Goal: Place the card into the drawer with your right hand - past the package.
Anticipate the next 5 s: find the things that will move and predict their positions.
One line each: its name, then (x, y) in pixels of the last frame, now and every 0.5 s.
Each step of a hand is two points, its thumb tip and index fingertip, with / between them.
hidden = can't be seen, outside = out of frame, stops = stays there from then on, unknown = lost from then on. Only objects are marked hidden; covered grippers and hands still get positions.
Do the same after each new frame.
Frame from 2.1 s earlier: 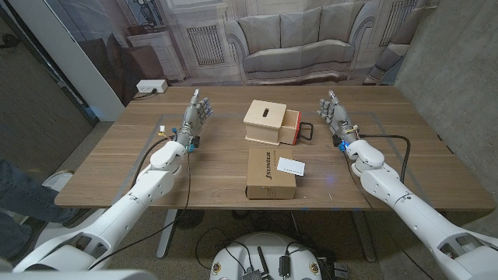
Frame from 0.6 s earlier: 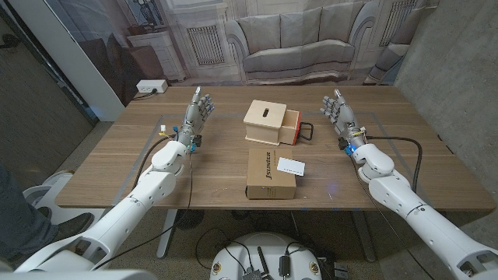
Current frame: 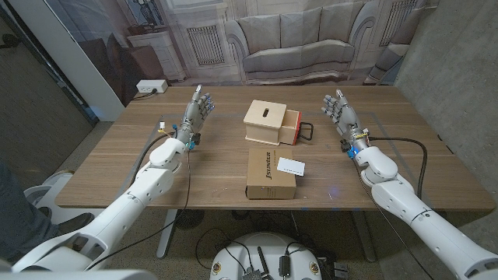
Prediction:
left hand: (200, 86)/(209, 94) (198, 84)/(207, 93) (199, 84)/(208, 93) (200, 84)/(209, 93) (202, 85)/(210, 93) (202, 85)/(211, 93) (203, 84)/(211, 93) (204, 82)/(213, 92) (207, 81)/(215, 90) stops
right hand: (338, 90)/(327, 96) (341, 92)/(328, 97) (344, 94)/(331, 99) (346, 97)/(332, 101) (348, 100)/(334, 103) (350, 103)/(336, 105) (352, 106)/(337, 108) (355, 107)/(340, 109) (357, 110)/(342, 111) (357, 116)/(342, 116) (355, 121)/(342, 120)

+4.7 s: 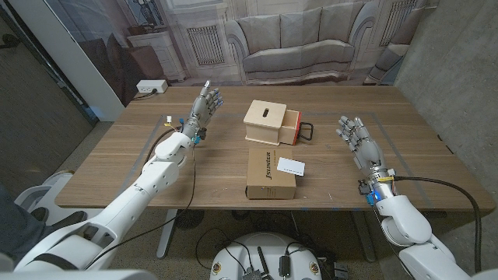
right hand: (356, 118)/(342, 117) (355, 124)/(342, 121) (356, 129)/(343, 126) (354, 134)/(346, 128) (352, 136)/(348, 129) (350, 138)/(349, 130) (351, 143)/(350, 132) (352, 147)/(353, 135) (353, 152)/(356, 138) (351, 155)/(356, 140) (346, 159)/(353, 142)

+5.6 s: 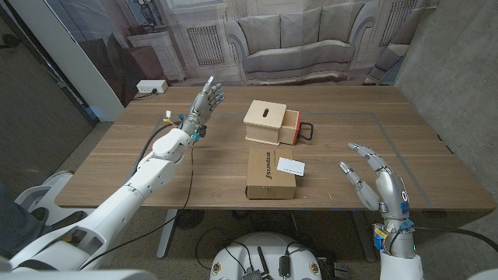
right hand: (341, 163)/(349, 145) (336, 166)/(345, 147) (332, 168)/(340, 150) (329, 171)/(338, 152) (329, 174)/(337, 154) (328, 174)/(334, 155) (326, 176)/(330, 156) (328, 177)/(326, 156) (326, 177)/(322, 158) (323, 177)/(316, 159) (318, 177)/(310, 161)

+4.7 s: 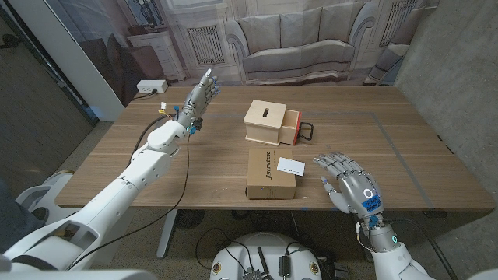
right hand: (321, 177)/(314, 159) (316, 178)/(308, 162) (312, 180)/(303, 164) (308, 180)/(300, 165) (305, 178)/(297, 164) (303, 176)/(296, 163) (301, 174)/(294, 162) (300, 173)/(293, 162) stops

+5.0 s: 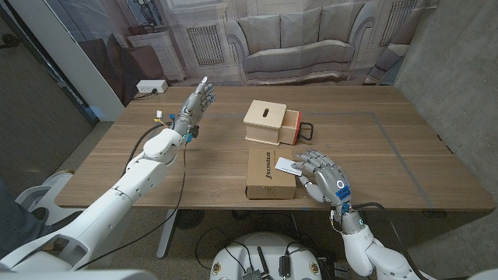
white card: (289, 166) (289, 166) (289, 165) (288, 164) (288, 162) (288, 160) (291, 156) (292, 150) (294, 143) (296, 135) (296, 130)
left hand: (206, 77)/(212, 85) (206, 77)/(212, 85) (205, 77)/(211, 85) (202, 77)/(208, 85) (199, 76)/(205, 84) (196, 76)/(203, 84) (194, 76)/(202, 83) (194, 76)/(202, 84) (195, 77)/(202, 86) stops
right hand: (297, 171)/(292, 165) (296, 170)/(292, 165) (296, 168)/(292, 164) (296, 165)/(292, 162) (296, 163)/(293, 159) (296, 160)/(294, 156) (299, 156)/(296, 152) (302, 149)/(298, 146) (303, 142)/(300, 138) (304, 135)/(301, 131) (305, 129)/(302, 125)

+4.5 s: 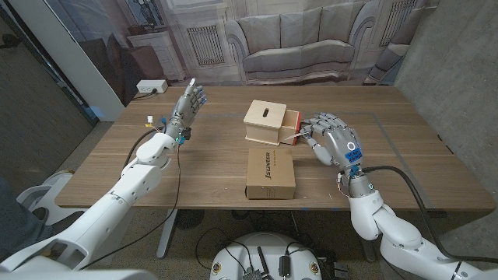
white card: (296, 135) (296, 130) (296, 125) (294, 121) (293, 116) (292, 114) (291, 113) (293, 114) (294, 115) stops
right hand: (304, 135)/(301, 131) (305, 129)/(302, 125) (305, 123)/(301, 120) (303, 118)/(300, 115) (301, 112)/(299, 110) stops

